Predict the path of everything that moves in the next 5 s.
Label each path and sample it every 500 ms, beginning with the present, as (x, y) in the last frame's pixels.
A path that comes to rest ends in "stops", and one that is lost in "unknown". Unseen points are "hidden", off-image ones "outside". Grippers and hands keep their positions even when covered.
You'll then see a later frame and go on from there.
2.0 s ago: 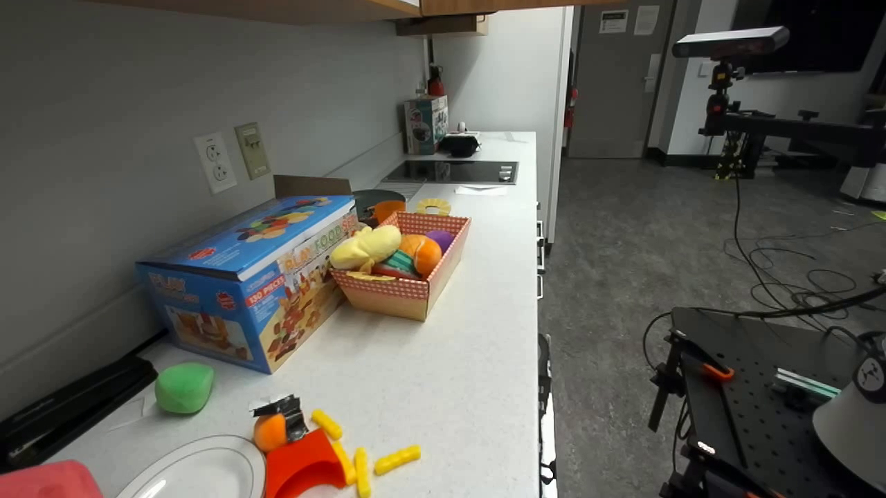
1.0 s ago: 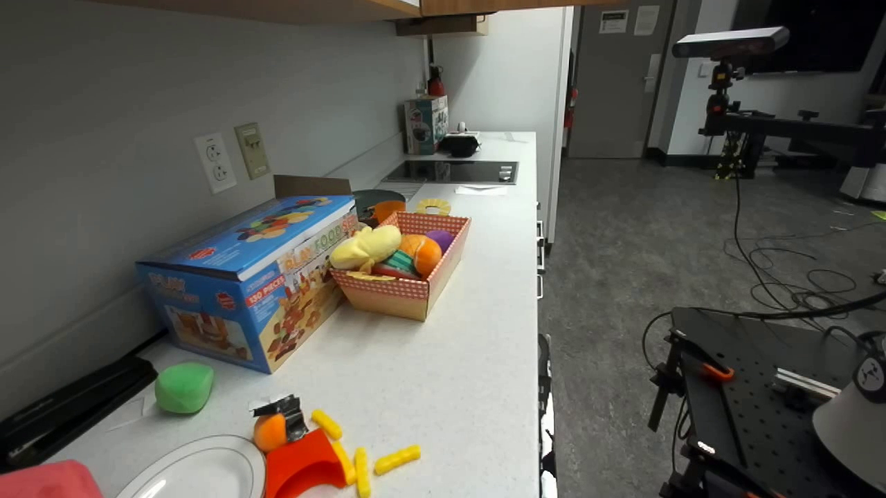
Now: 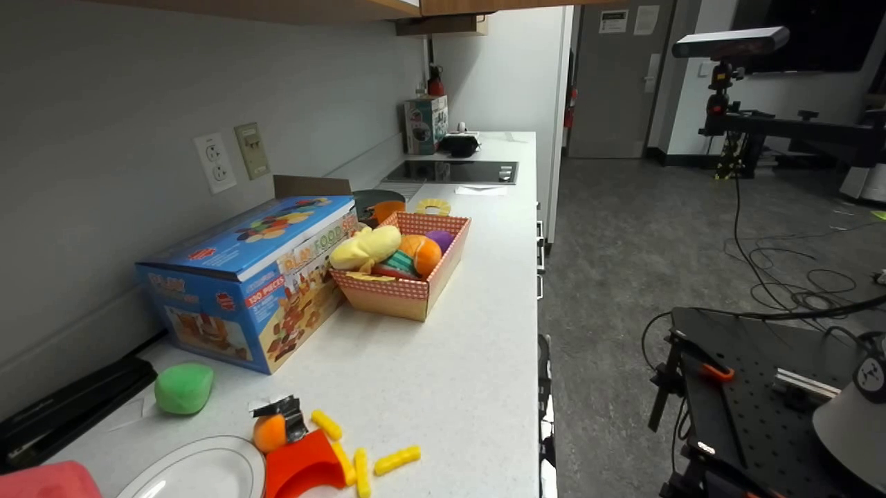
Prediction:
wooden cabinet door: (504, 6) (499, 6) (496, 6) (495, 6) (494, 6) (492, 6) (489, 6) (481, 6) (464, 6) (449, 6) (444, 6)

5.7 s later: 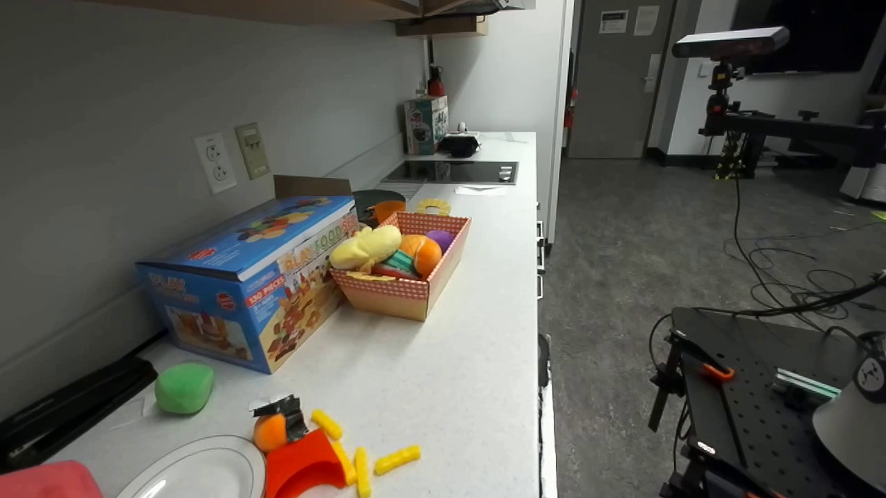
wooden cabinet door: (438, 6) (435, 6) (434, 6) (433, 6) (433, 6) (432, 6) (428, 6) (412, 6) stops

